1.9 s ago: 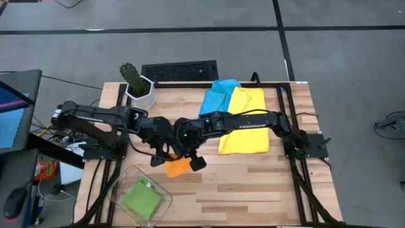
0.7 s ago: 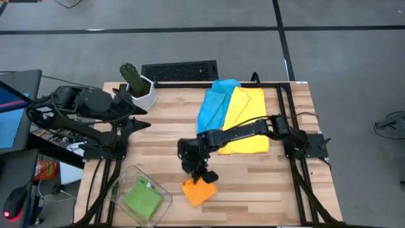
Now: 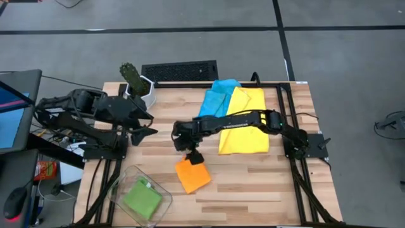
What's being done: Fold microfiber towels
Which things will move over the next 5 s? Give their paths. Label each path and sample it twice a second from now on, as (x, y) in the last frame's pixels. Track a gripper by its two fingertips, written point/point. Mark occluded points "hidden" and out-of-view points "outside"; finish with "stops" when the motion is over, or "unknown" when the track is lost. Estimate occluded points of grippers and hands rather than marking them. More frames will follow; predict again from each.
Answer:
orange microfiber towel: (192, 175) (192, 175) (192, 174) (192, 174) (191, 171) (187, 167) (172, 168) (154, 183) (149, 204) (140, 206) (143, 203)
robot's left gripper: (155, 118)/(159, 131) (166, 129)/(170, 142) (184, 148)/(189, 159) (188, 155)/(191, 166) (187, 159)/(188, 163) (186, 158)/(186, 159) (170, 162)/(170, 162) (148, 177)/(148, 177) (148, 201)/(148, 201) (137, 202)/(137, 202) (141, 201)/(142, 201)
robot's right gripper: (186, 160)/(182, 149) (233, 135)/(232, 121) (260, 132)/(264, 119) (261, 144)/(265, 130) (261, 144)/(265, 130) (262, 143)/(265, 131) (261, 143)/(264, 130) stops

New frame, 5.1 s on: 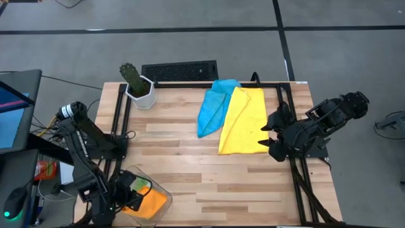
orange microfiber towel: (144, 202) (145, 200) (145, 198) (144, 195) stops
robot's left gripper: (141, 201)/(141, 201) (143, 198)/(143, 198) (139, 194)/(140, 195) (131, 193)/(138, 197) (131, 182)/(140, 185) (169, 141)/(176, 145) (183, 92)/(189, 95) (200, 88)/(206, 91) (206, 89)/(212, 92) (199, 100)/(206, 103) (197, 114)/(203, 120)
robot's right gripper: (259, 142)/(262, 129) (259, 143)/(262, 130) (259, 143)/(262, 130) (259, 143)/(262, 130) (259, 143)/(262, 130) (250, 128)/(257, 118) (246, 124)/(256, 116) (245, 122)/(255, 114) (247, 122)/(256, 113) (249, 123)/(258, 114) (250, 127)/(258, 117)

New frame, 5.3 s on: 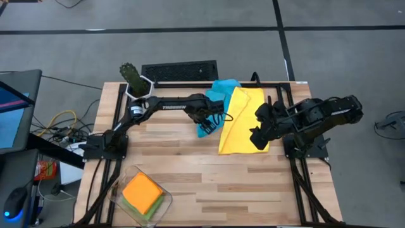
robot's left gripper: (196, 119)/(202, 125) (196, 126)/(202, 131) (197, 129)/(203, 133) (194, 126)/(200, 129) (197, 127)/(202, 131) (196, 126)/(202, 131) (197, 128)/(202, 131) (194, 131)/(197, 133) (193, 130)/(193, 130) (197, 132)/(198, 133) (189, 129)/(197, 134)
robot's right gripper: (251, 130)/(258, 120) (252, 131)/(259, 120) (253, 131)/(259, 119) (254, 131)/(260, 119) (255, 131)/(261, 119) (255, 131)/(261, 119) (256, 131)/(261, 119) (256, 133)/(261, 121) (254, 131)/(259, 118) (248, 121)/(254, 108) (249, 122)/(255, 109)

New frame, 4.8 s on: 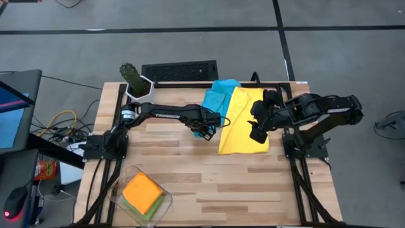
blue microfiber towel: (216, 106) (216, 106) (216, 106) (216, 106) (215, 107) (209, 112) (206, 115) (202, 118) (196, 123) (189, 136) (187, 139)
yellow microfiber towel: (245, 122) (245, 122) (245, 122) (245, 122) (245, 124) (243, 127) (242, 129) (242, 130) stops
robot's left gripper: (194, 127)/(200, 131) (191, 130)/(198, 136) (191, 129)/(197, 132) (193, 133)/(197, 135) (192, 138)/(192, 138) (183, 145)/(183, 145) (183, 145)/(183, 145) (180, 152)/(180, 152) (165, 143)/(165, 143) (169, 143)/(169, 143) (159, 137)/(159, 137)
robot's right gripper: (249, 122)/(254, 109) (250, 122)/(256, 109) (251, 122)/(256, 109) (252, 121)/(256, 108) (241, 109)/(246, 96) (216, 96)/(217, 84) (202, 103)/(200, 93) (206, 112)/(204, 104) (202, 108)/(201, 99) (189, 131)/(188, 122) (208, 149)/(207, 140)

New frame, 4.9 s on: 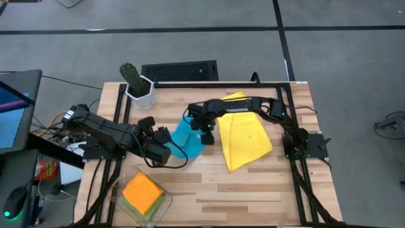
blue microfiber towel: (187, 139) (190, 141) (191, 141) (192, 141) (192, 141) (192, 141) (192, 141) (191, 141) (188, 136) (185, 94) (188, 90)
robot's left gripper: (162, 140)/(162, 140) (161, 127)/(161, 127) (159, 133)/(159, 133) (161, 138)/(161, 138) (161, 138)/(161, 138) (161, 138)/(161, 138) (161, 138)/(161, 138) (160, 141)/(160, 141) (157, 138)/(157, 138) (153, 95)/(153, 95) (164, 75)/(164, 75)
robot's right gripper: (205, 143)/(204, 134) (199, 150)/(196, 140) (179, 131)/(176, 121) (174, 131)/(172, 122) (176, 132)/(174, 123) (178, 133)/(176, 125) (176, 132)/(175, 128) (173, 124)/(173, 124) (181, 106)/(181, 106) (197, 63)/(197, 63) (214, 56)/(215, 56)

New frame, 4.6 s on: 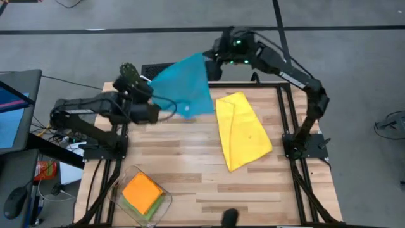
blue microfiber towel: (184, 86) (189, 90) (192, 90) (190, 84) (191, 116) (191, 121) (191, 126) (191, 131) stops
robot's left gripper: (148, 86)/(148, 86) (169, 82)/(169, 82) (156, 69)/(156, 69) (159, 76)/(159, 76) (163, 128)/(163, 128) (163, 137)/(163, 137) (164, 130)/(164, 130) (167, 131)/(167, 131) (166, 132)/(166, 132) (167, 127)/(168, 129) (172, 123)/(176, 128)
robot's right gripper: (203, 56)/(203, 56) (216, 60)/(216, 60) (215, 56)/(215, 56) (221, 69)/(221, 69) (218, 128)/(218, 128) (215, 125)/(215, 125) (215, 117)/(215, 117) (216, 119)/(216, 119) (215, 121)/(215, 121) (213, 119)/(214, 117) (206, 115)/(208, 110)

